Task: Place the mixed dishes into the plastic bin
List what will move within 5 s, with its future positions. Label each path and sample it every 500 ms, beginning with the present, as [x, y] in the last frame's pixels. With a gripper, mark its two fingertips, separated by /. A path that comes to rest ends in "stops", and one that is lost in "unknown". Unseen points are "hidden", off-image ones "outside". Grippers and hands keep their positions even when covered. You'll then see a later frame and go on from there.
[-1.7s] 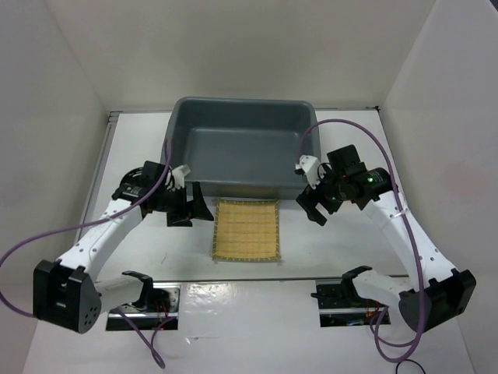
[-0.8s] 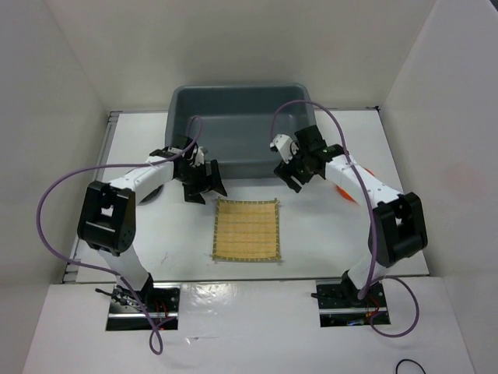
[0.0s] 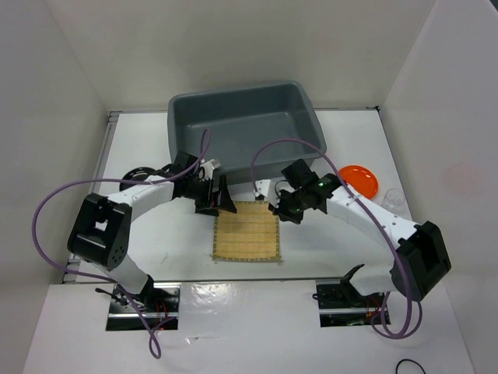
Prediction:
square bamboo mat: [247, 231] [247, 231] [247, 231] [247, 231] [247, 231] [249, 229] [253, 227] [255, 215] [259, 175] [261, 129] [264, 108]
robot's left gripper: [219, 217]/[236, 213] [211, 203]/[230, 198] [211, 172]/[231, 167] [202, 248]/[223, 238] [210, 245]/[229, 235] [217, 242]/[234, 232] [225, 240]/[227, 239] [229, 222]/[230, 222] [231, 167]/[232, 166] [224, 99]/[225, 98] [242, 108]/[242, 106]
robot's right gripper: [281, 220]/[281, 220] [277, 227]/[277, 227] [281, 230]/[281, 230] [278, 233]/[278, 233] [276, 234]/[276, 234] [276, 234]/[276, 234] [276, 234]/[276, 234] [272, 219]/[272, 219] [316, 168]/[316, 168] [341, 187]/[341, 187] [344, 190]/[344, 190]

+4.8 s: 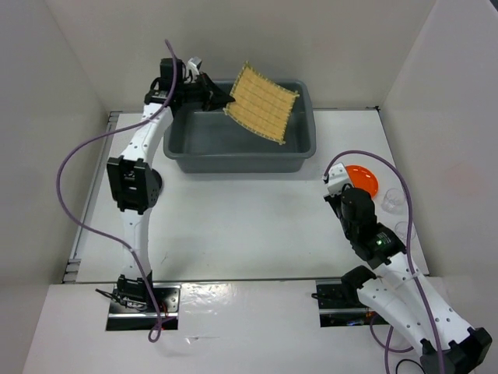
square bamboo mat: [261, 104] [268, 115] [269, 128] [268, 132] stops
orange plate: [357, 183] [357, 183] [357, 183] [357, 183] [357, 183] [357, 183] [362, 180] [360, 154] [327, 102] [264, 108] hidden
robot's left gripper: [234, 102]/[235, 100] [246, 115]/[246, 114] [240, 137]/[250, 120] [208, 142]/[226, 128] [138, 102]/[169, 89] [126, 188]/[156, 177] [130, 193]/[158, 179] [123, 203]/[151, 188] [129, 198]/[157, 184] [136, 198]/[163, 183] [147, 218]/[169, 199]
robot's right gripper: [343, 191]/[343, 191] [346, 190]/[346, 190] [345, 191]/[348, 190] [341, 197]/[369, 189] [342, 208]/[362, 191] [345, 199]/[364, 185] [349, 190]/[353, 186] [349, 179]/[349, 179] [313, 101]/[313, 101] [254, 124]/[254, 124] [259, 126]/[259, 126]

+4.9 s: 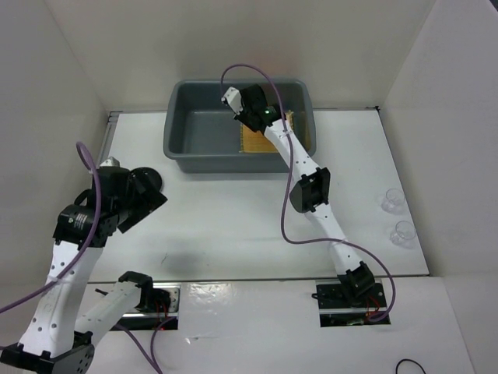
black plate: [141, 185] [141, 185] [141, 185] [141, 185] [143, 171] [152, 100] [194, 55] [264, 100] [272, 127] [270, 131] [270, 131]
robot's left gripper: [140, 216]/[165, 198] [147, 216]/[167, 194] [130, 212]/[142, 188] [132, 221]/[134, 197] [134, 197]/[133, 190] [119, 156]/[119, 156] [188, 73]/[188, 73] [247, 112]/[247, 112] [258, 136]/[258, 136] [254, 134]/[264, 116] [210, 73]/[228, 56]
robot's right gripper: [255, 123]/[255, 123] [264, 140]/[267, 135] [253, 128]/[266, 114] [260, 102]/[280, 83] [268, 98]/[291, 81] [271, 97]/[295, 80] [296, 77]/[326, 64] [351, 52]/[392, 46] [349, 52]/[389, 45] [342, 55]/[382, 47] [378, 133]/[410, 126]

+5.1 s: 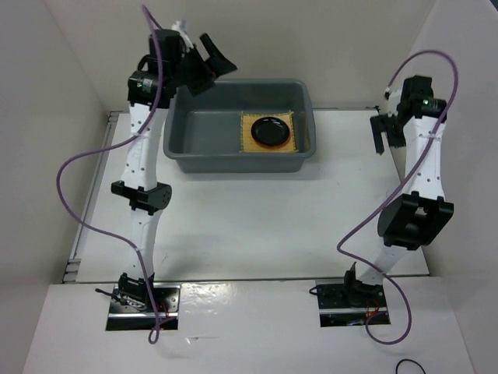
clear plastic cup: [393, 200] hidden hidden hidden hidden hidden hidden hidden [228, 144] stops
robot's left gripper: [216, 83]/[236, 69] [226, 124]/[248, 113] [210, 125]/[235, 116] [126, 158]/[152, 142] [116, 180]/[142, 162] [109, 189]/[136, 171] [111, 204]/[139, 186] [116, 214]/[143, 196] [126, 211]/[151, 194] [136, 205]/[160, 190] [142, 204]/[165, 189]
robot's right gripper: [381, 153]/[411, 147] [367, 199]/[392, 190] [370, 203]/[393, 197] [378, 190]/[380, 190] [269, 65]/[271, 62] [218, 150]/[219, 148] [219, 149]/[220, 148] [222, 157]/[226, 152] [214, 124]/[229, 102] [334, 96]/[362, 82] [372, 205]/[402, 196]

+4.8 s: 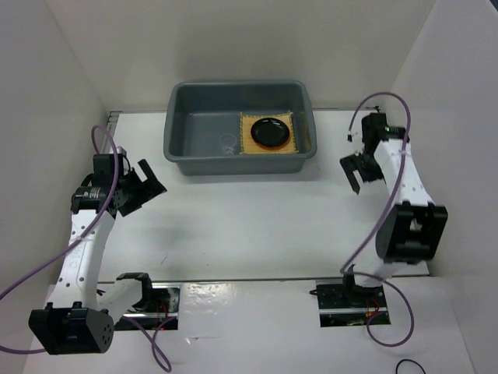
robot's left gripper: [141, 204]/[164, 189] [143, 204]/[166, 189] [143, 204]/[166, 189] [142, 204]/[166, 190] [138, 204]/[161, 189] [131, 203]/[155, 188] [137, 207]/[161, 190] [145, 235]/[160, 214] [147, 241]/[162, 218] [147, 241]/[160, 218] [137, 232]/[152, 209]
robot's right gripper: [358, 192]/[385, 183] [374, 220]/[403, 212] [375, 231]/[403, 227] [386, 238]/[388, 237] [376, 83]/[377, 83] [256, 99]/[256, 98] [226, 108]/[227, 108] [226, 128]/[227, 127] [227, 131]/[228, 129] [224, 130]/[227, 122] [231, 81]/[249, 63]

